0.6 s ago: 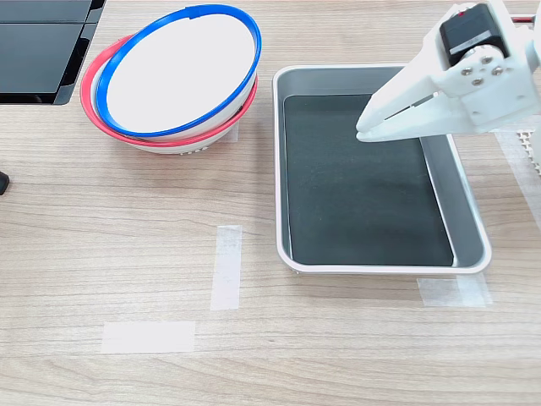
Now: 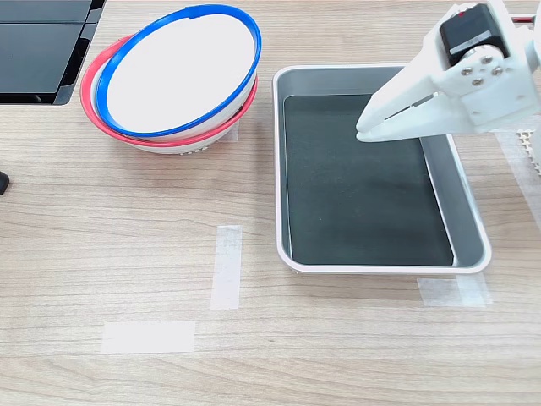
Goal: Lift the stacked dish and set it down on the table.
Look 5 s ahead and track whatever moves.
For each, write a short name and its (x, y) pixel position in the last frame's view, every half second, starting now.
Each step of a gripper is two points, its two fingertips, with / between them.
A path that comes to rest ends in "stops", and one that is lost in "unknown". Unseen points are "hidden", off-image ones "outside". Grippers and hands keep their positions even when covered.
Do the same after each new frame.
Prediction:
white dish with blue rim: (178, 74) (178, 74) (178, 74) (178, 74) (179, 74) (181, 74) (156, 46) (116, 104) (106, 222) (131, 283) (137, 280)
white robot gripper: (358, 128)/(358, 137) (358, 128)/(358, 137) (358, 127)/(358, 136) (348, 103)/(349, 111) (298, 29)/(297, 37) (262, 49)/(271, 60) (245, 27)/(257, 36) (221, 72)/(236, 82) (213, 170)/(231, 178) (228, 231)/(250, 231) (228, 195)/(258, 197)

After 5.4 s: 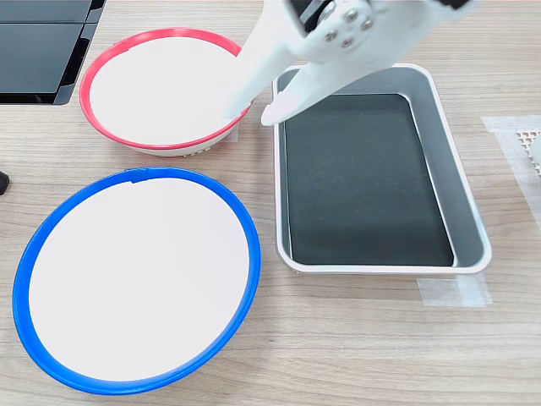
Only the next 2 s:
white robot gripper: (228, 116)/(265, 123) (297, 119)/(313, 127) (352, 122)/(352, 131) (355, 126)/(355, 135) (358, 129)/(358, 139)

